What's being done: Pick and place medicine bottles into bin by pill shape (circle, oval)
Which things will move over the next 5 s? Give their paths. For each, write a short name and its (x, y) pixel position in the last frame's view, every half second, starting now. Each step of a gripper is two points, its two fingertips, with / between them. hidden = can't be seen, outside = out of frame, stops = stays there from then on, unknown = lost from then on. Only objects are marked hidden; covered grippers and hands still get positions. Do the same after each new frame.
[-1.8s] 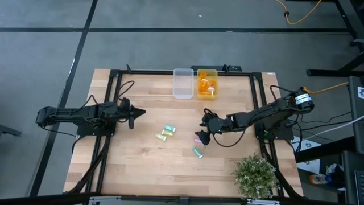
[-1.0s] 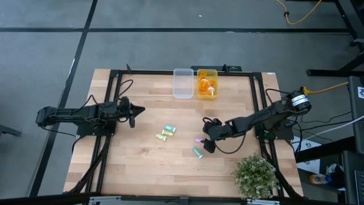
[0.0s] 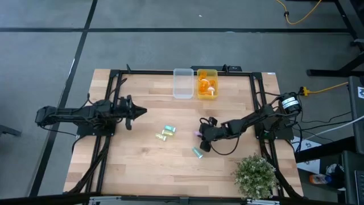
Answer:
purple medicine bottle: (199, 134) (184, 113) (184, 86) (185, 85) (184, 88) stops
robot's left gripper: (147, 110)/(147, 111) (152, 114)/(152, 117) (159, 123)/(159, 127) (164, 126)/(163, 130) (163, 126)/(163, 130) (157, 135)/(156, 139) (159, 134)/(158, 139) (158, 134)/(157, 140) (160, 134)/(159, 139) (157, 136)/(157, 140) (162, 133)/(162, 136)
robot's right gripper: (198, 136)/(199, 132) (182, 115)/(184, 112) (184, 87)/(187, 84) (183, 85)/(187, 82) (178, 88)/(183, 83) (176, 112)/(179, 106) (176, 112)/(179, 106) (176, 112)/(179, 106) (178, 102)/(182, 97) (181, 103)/(185, 96) (182, 104)/(186, 98)

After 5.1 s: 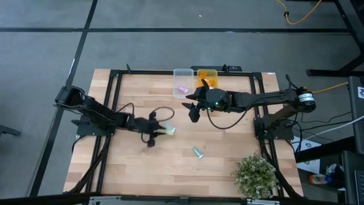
yellow medicine bottle: (167, 132) (174, 118) (180, 103) (186, 92) stops
teal medicine bottle: (170, 129) (170, 129) (170, 129) (170, 129) (170, 129) (170, 129) (170, 129) (174, 123) (179, 117) (183, 102) (184, 87)
robot's left gripper: (166, 130)/(166, 133) (181, 91)/(182, 93) (180, 82)/(183, 86) (175, 92)/(177, 97) (165, 113)/(164, 118) (165, 122)/(165, 128) (169, 125)/(168, 131) (169, 124)/(168, 129) (172, 120)/(172, 123) (179, 101)/(179, 104) (177, 83)/(177, 86)
robot's right gripper: (183, 104)/(186, 97) (185, 104)/(188, 97) (187, 108)/(190, 100) (194, 116)/(198, 109) (201, 130)/(205, 124) (201, 136)/(205, 129) (200, 136)/(204, 129) (200, 136)/(204, 129) (200, 135)/(204, 129) (201, 136)/(204, 129) (200, 133)/(203, 127)

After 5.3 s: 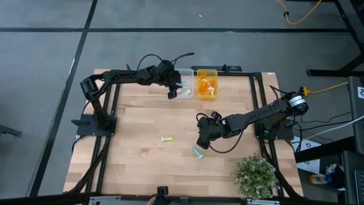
teal medicine bottle: (183, 84) (182, 92) stops
yellow medicine bottle: (167, 139) (167, 139) (167, 139) (167, 139) (167, 139) (167, 139) (167, 139) (167, 139) (167, 139) (168, 135) (170, 120)
robot's left gripper: (181, 84)/(181, 87) (179, 83)/(180, 88) (172, 101)/(172, 107) (148, 118)/(147, 124) (145, 120)/(144, 126) stops
robot's right gripper: (199, 133)/(203, 126) (199, 136)/(203, 129) (200, 140)/(204, 133) (195, 137)/(200, 132) (191, 142)/(195, 136) (183, 140)/(188, 134) (171, 142)/(174, 135) (163, 144)/(165, 136) (167, 141)/(168, 134) (169, 140)/(170, 133) (169, 138)/(170, 134)

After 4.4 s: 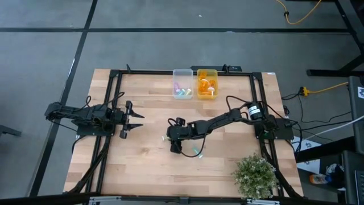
yellow medicine bottle: (168, 138) (169, 123) (171, 109) (174, 94) (178, 87) (179, 89) stops
robot's right gripper: (169, 140)/(170, 133) (169, 139)/(170, 135) (168, 123)/(170, 120) (173, 97)/(176, 95) (180, 88)/(183, 86) (178, 90)/(182, 88) (177, 91)/(184, 87) (176, 111)/(183, 106) (187, 134)/(194, 129) (190, 150)/(196, 143) (192, 155)/(198, 149)

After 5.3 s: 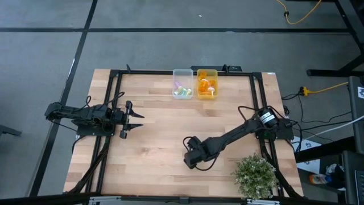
robot's right gripper: (193, 157)/(200, 151) (194, 153)/(199, 149) (190, 141)/(193, 139) (190, 140)/(193, 138) (196, 155)/(199, 152) (194, 151)/(200, 147) (197, 148)/(205, 144) (197, 150)/(204, 147) (198, 150)/(204, 148) (191, 143)/(194, 141) (179, 109)/(181, 106)

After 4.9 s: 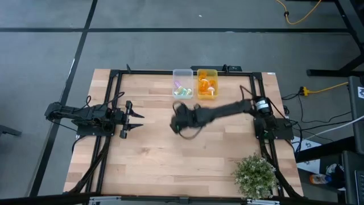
robot's right gripper: (181, 118)/(184, 116) (180, 81)/(183, 79) (179, 77)/(184, 75) (175, 87)/(180, 84) (178, 105)/(181, 100) (193, 118)/(194, 112) (202, 125)/(202, 118) (212, 128)/(212, 121) (228, 123)/(227, 116) stops

